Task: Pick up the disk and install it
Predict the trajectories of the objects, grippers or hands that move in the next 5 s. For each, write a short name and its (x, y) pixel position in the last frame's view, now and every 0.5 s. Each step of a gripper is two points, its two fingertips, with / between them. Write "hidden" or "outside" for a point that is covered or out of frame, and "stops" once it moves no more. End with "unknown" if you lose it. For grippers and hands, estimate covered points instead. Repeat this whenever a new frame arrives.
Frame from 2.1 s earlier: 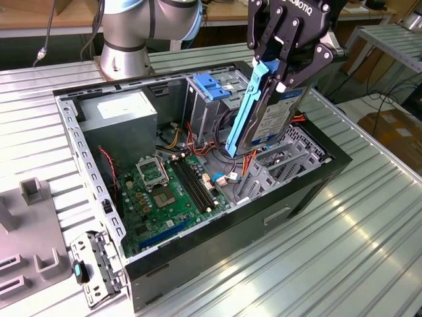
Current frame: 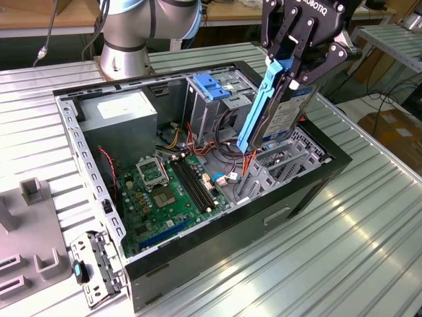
hard disk in blue caddy: (284, 104) (285, 105) (286, 105) (289, 105) (293, 108) (296, 110) (299, 110) (303, 111) (306, 111) (309, 112) (309, 113)
gripper: (271, 87)/(283, 99) (271, 88)/(284, 100) (272, 88)/(285, 100) (276, 87)/(288, 99) (278, 89)/(291, 101) (282, 94)/(295, 107) (286, 95)/(299, 107) (290, 94)/(303, 107) (293, 94)/(306, 106) stops

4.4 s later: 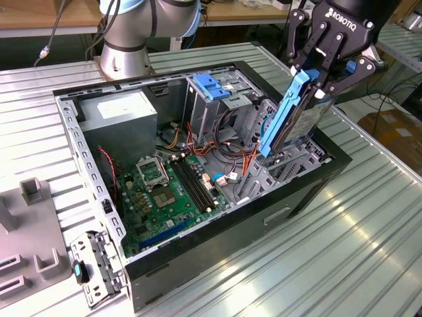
hard disk in blue caddy: (309, 112) (309, 113) (309, 114) (307, 118) (306, 120) (305, 122) (304, 124) (303, 126) (301, 128) (299, 132) (296, 136)
gripper: (295, 94)/(307, 106) (296, 94)/(308, 106) (295, 98)/(307, 109) (293, 101)/(306, 113) (292, 104)/(304, 115) (291, 106)/(303, 117) (291, 108)/(303, 120) (290, 110)/(302, 121) (289, 112)/(301, 123) (287, 116)/(298, 128) (284, 121)/(295, 132)

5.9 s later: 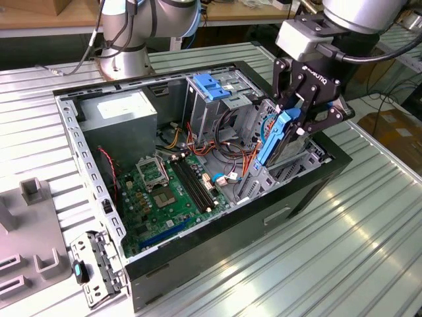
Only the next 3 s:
hard disk in blue caddy: (292, 143) (290, 146) (288, 149) (286, 153) (285, 154) (278, 164) (269, 178)
gripper: (280, 127)/(291, 139) (279, 131)/(289, 142) (277, 134)/(287, 146) (275, 138)/(285, 149) (274, 140)/(284, 151) (273, 140)/(283, 151) (271, 138)/(286, 154)

